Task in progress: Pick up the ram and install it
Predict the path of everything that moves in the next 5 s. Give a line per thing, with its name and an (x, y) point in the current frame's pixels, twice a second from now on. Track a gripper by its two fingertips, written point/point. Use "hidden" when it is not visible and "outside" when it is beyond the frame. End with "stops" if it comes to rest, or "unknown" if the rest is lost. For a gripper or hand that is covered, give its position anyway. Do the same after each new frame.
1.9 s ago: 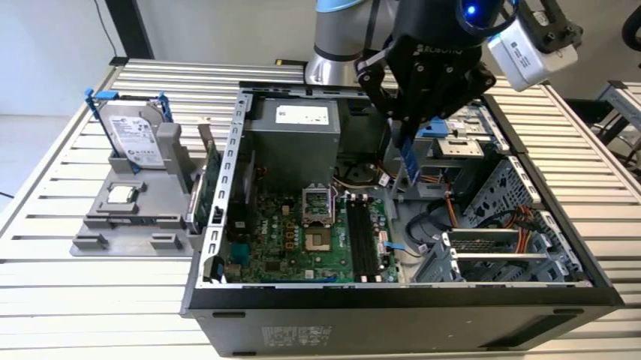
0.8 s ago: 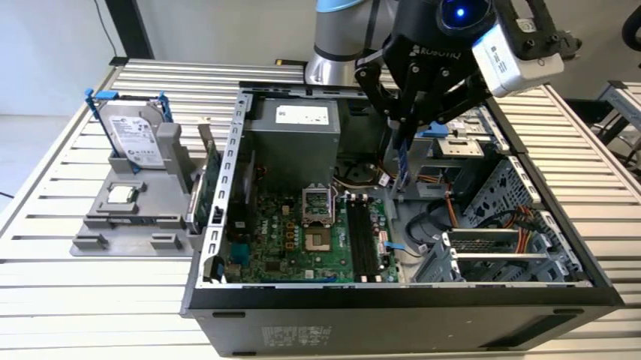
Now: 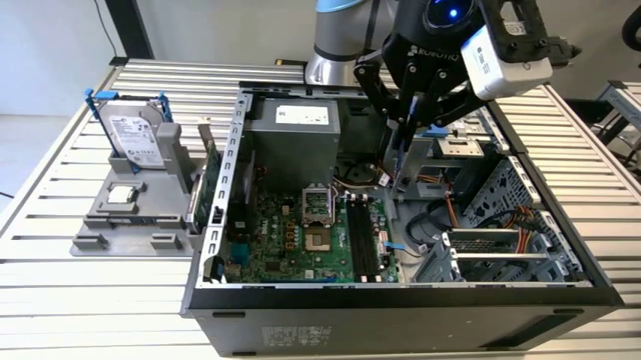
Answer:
blue RAM stick: (404, 145) (403, 145) (403, 146) (403, 146) (403, 147) (402, 149) (402, 152) (402, 155) (402, 157) stops
gripper: (400, 144)/(400, 144) (400, 145)/(400, 145) (400, 145)/(400, 145) (400, 145)/(400, 145) (400, 147)/(400, 147) (400, 150)/(400, 150) (400, 152)/(400, 152) (399, 155)/(399, 155) (399, 157)/(399, 157) stops

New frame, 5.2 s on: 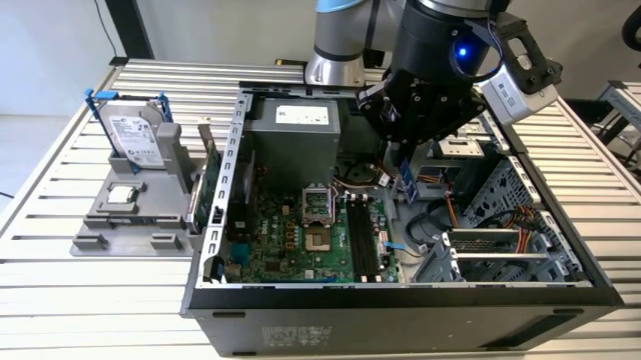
blue RAM stick: (402, 161) (402, 161) (401, 162) (401, 164) (399, 169) (398, 173) (397, 176) stops
gripper: (400, 160)/(400, 160) (400, 160)/(400, 160) (400, 160)/(400, 160) (399, 162)/(399, 162) (397, 167)/(397, 167) (395, 171)/(395, 171) (394, 174)/(394, 174) stops

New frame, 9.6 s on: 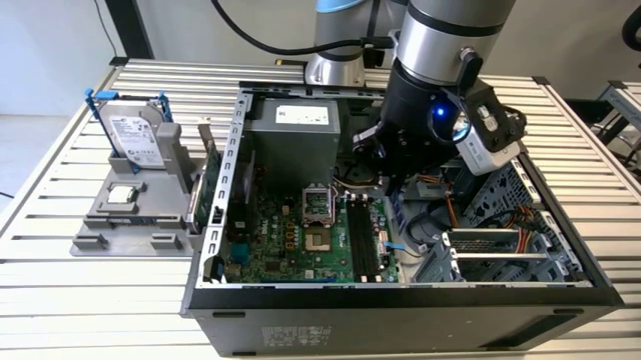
blue RAM stick: (393, 192) (392, 194) (391, 196) (390, 197) (388, 200) (387, 204) (385, 207) (384, 210) (383, 214) (381, 217) (380, 219)
gripper: (390, 189)/(390, 189) (390, 191)/(390, 191) (389, 192)/(389, 192) (389, 193)/(389, 193) (387, 197)/(387, 197) (386, 201)/(386, 201) (384, 204)/(384, 204) (383, 205)/(383, 205) (383, 205)/(383, 205) (380, 211)/(380, 211) (379, 213)/(379, 213)

